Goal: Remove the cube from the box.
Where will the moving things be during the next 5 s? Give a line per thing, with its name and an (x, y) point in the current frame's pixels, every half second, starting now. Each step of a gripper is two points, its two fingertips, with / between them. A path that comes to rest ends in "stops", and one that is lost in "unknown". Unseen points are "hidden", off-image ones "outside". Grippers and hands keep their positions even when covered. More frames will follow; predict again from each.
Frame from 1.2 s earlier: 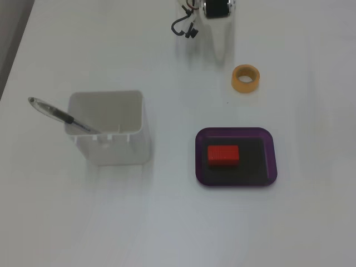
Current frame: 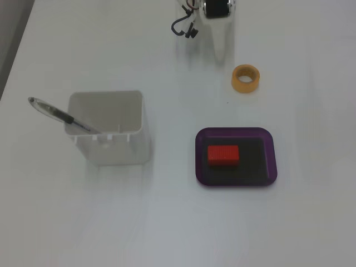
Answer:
red block: (223, 155) (223, 155) (223, 155) (223, 155) (223, 155) (223, 155) (223, 155) (224, 156) (227, 126) (229, 96) (220, 81)
gripper: (219, 58)/(219, 59) (219, 58)/(219, 59) (219, 58)/(219, 59) (220, 58)/(220, 59) (216, 45)/(216, 44) (242, 74)/(247, 83) (234, 149)/(236, 167) (215, 154)/(215, 174) (218, 156)/(218, 160) (225, 111)/(226, 115) (210, 78)/(211, 83)

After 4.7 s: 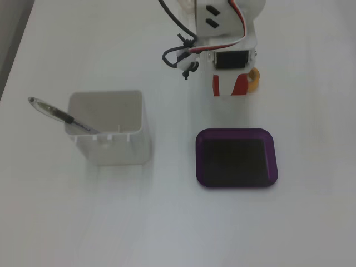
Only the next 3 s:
red block: (230, 85) (214, 79) (203, 78) (202, 82) (200, 85) stops
gripper: (223, 92)/(223, 96) (200, 77)/(200, 81) (196, 83)/(197, 86) (195, 78)/(196, 90) (198, 46)/(200, 55) (198, 50)/(200, 54) (200, 58)/(199, 65)

